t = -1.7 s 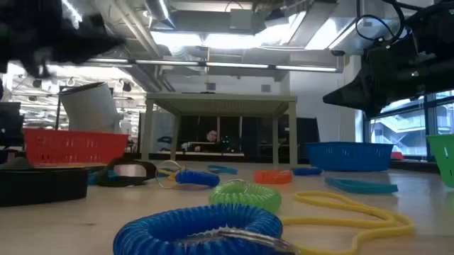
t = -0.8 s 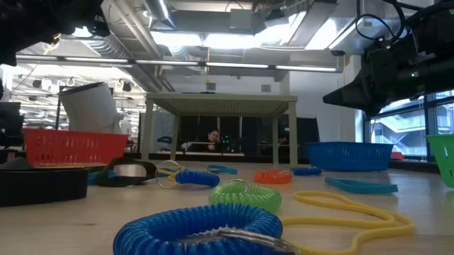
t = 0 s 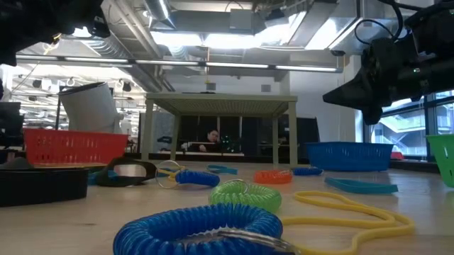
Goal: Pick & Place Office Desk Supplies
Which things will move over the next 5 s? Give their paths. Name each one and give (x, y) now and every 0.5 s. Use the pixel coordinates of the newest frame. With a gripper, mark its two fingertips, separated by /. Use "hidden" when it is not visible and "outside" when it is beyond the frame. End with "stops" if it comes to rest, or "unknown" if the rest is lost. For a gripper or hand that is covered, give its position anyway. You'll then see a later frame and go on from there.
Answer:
blue coil keychain: (306, 171) (306, 171) (306, 171) (306, 171) (306, 171) (306, 171) (306, 171) (298, 161) (261, 97) (262, 14) (295, 50)
robot's left gripper: outside outside outside (165, 15)/(158, 6) (182, 8)/outside (180, 6)/outside (180, 6)/outside (180, 4)/outside outside outside outside
robot's right gripper: (322, 99)/(322, 99) (322, 99)/(322, 100) (304, 69)/(304, 69) (293, 87)/(294, 89) (301, 130)/(297, 125) (305, 167)/(302, 164) (306, 181)/(305, 179) (295, 171)/(295, 171) (232, 77)/(232, 77) outside outside

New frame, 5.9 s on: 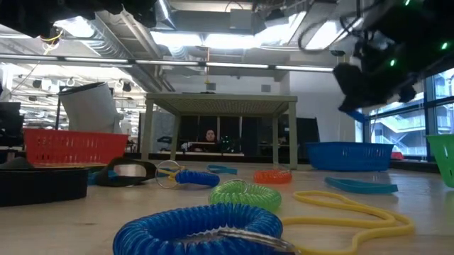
blue coil keychain: (354, 114) (357, 132) hidden hidden hidden hidden hidden hidden hidden hidden hidden
robot's left gripper: outside outside outside outside outside (200, 10)/outside (209, 140)/(198, 141) (212, 170)/(202, 175) (194, 191)/(188, 197) (222, 127)/(221, 127) outside
robot's right gripper: (341, 112)/(343, 112) (344, 129)/(345, 129) (342, 135)/(343, 135) (336, 135)/(348, 135) (311, 124)/(322, 127) (311, 70)/(313, 79) (318, 67)/(317, 75) (315, 68)/(315, 75) (313, 68)/(313, 74) (312, 67)/(313, 73) (296, 42)/(297, 52)

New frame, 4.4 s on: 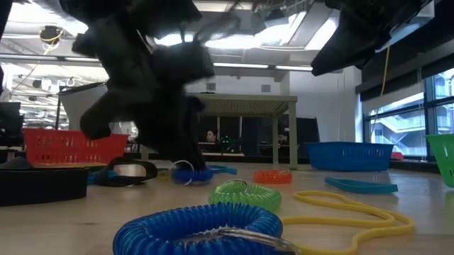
blue coil keychain: (192, 175) hidden (243, 18) (249, 23) (253, 16) (255, 12) (255, 9) (252, 12) (260, 25) (317, 87) (344, 123)
robot's left gripper: (206, 166)/(205, 167) outside (233, 7)/(233, 7) (240, 7)/(240, 7) outside outside outside outside outside outside outside
robot's right gripper: (313, 67)/(313, 73) (304, 54)/(305, 64) (274, 16)/(275, 27) (265, 23)/(267, 33) (264, 23)/(266, 32) (263, 14)/(264, 26) (264, 16)/(264, 19) (264, 17)/(264, 18) (267, 25)/(267, 27) (327, 97)/(328, 98) (353, 127)/(355, 126)

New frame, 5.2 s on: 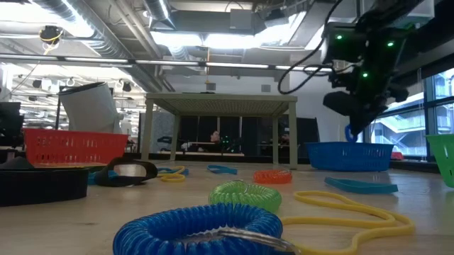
blue coil keychain: (351, 135) (342, 140) hidden hidden hidden hidden hidden hidden hidden hidden hidden
robot's left gripper: outside outside outside (224, 47)/(227, 42) (200, 90)/(203, 88) (201, 102)/(206, 98) (210, 88)/(211, 81) (237, 91)/(240, 85) (261, 154)/(267, 154) (268, 176)/(275, 180) (267, 188)/(267, 189)
robot's right gripper: (350, 134)/(353, 133) (342, 139)/(344, 139) (338, 137)/(346, 136) (321, 118)/(330, 117) (293, 98)/(300, 98) (288, 88)/(295, 87) (282, 82)/(285, 79) (297, 57)/(296, 65) (303, 54)/(301, 62) stops

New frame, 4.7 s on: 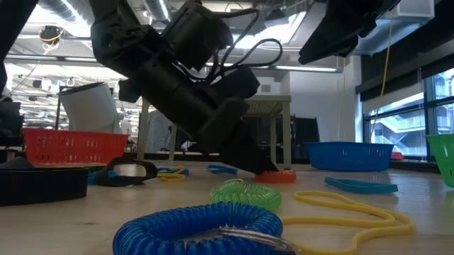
orange coil keychain: (275, 176) (272, 176) (267, 71) (258, 57) (257, 49) (261, 45) (263, 38) (267, 44) (285, 60) (304, 85) (324, 111)
robot's left gripper: (265, 185)/(270, 188) (269, 176)/(269, 176) (266, 60)/(267, 60) (254, 42)/(254, 42) (256, 40)/(256, 40) (262, 32)/(262, 32) (266, 25)/(266, 24) (266, 23)/(267, 22) (262, 30)/(267, 24) (260, 34)/(266, 27) (260, 34)/(265, 28)
robot's right gripper: (301, 57)/(300, 63) (301, 57)/(300, 63) (300, 57)/(299, 62) (284, 46)/(286, 52) (277, 43)/(279, 49) (272, 38)/(272, 44) (260, 44)/(259, 49) (259, 47)/(259, 48) (285, 73)/(285, 73) (323, 111)/(323, 110) (329, 120)/(330, 120)

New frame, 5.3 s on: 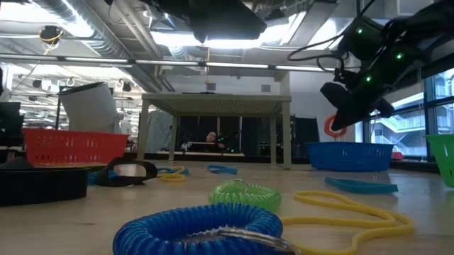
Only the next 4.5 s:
yellow rubber band: (171, 175) (171, 175) (171, 175) (171, 175) (171, 175) (172, 175) (182, 168) (204, 147) (260, 96) (254, 70)
light blue rubber band: (172, 171) (172, 171) (172, 171) (172, 171) (172, 171) (172, 171) (173, 171) (174, 169) (203, 172) (203, 172)
robot's left gripper: (260, 35)/(265, 28) (259, 38)/(264, 32) (236, 78)/(240, 76) (188, 127)/(188, 132) (178, 173)/(173, 180) (183, 171)/(179, 178) (181, 174)/(181, 174) (222, 109)/(222, 109) (238, 33)/(238, 33) (232, 19)/(232, 20)
robot's right gripper: (332, 130)/(333, 130) (331, 139)/(337, 139) (312, 112)/(320, 116) (309, 96)/(315, 102) (310, 90)/(316, 96) (310, 90)/(315, 96) (310, 90)/(315, 96) (309, 89)/(315, 95) (296, 80)/(300, 86) (279, 39)/(278, 49)

